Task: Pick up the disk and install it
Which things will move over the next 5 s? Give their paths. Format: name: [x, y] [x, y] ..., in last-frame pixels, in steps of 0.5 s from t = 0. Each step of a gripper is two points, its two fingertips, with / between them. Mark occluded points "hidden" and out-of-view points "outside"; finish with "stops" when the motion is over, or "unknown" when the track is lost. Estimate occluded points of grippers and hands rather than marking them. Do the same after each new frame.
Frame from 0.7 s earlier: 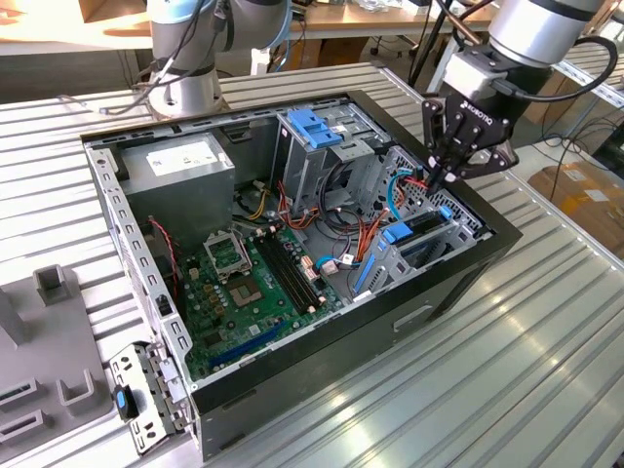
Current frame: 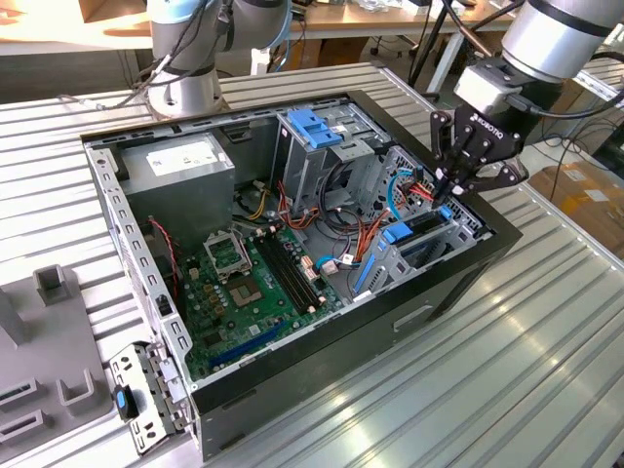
gripper: [440, 195]/[443, 198] [436, 197]/[440, 200] [435, 200]/[438, 204] [434, 201]/[437, 205] [434, 202]/[437, 205] [433, 203]/[436, 206] stops

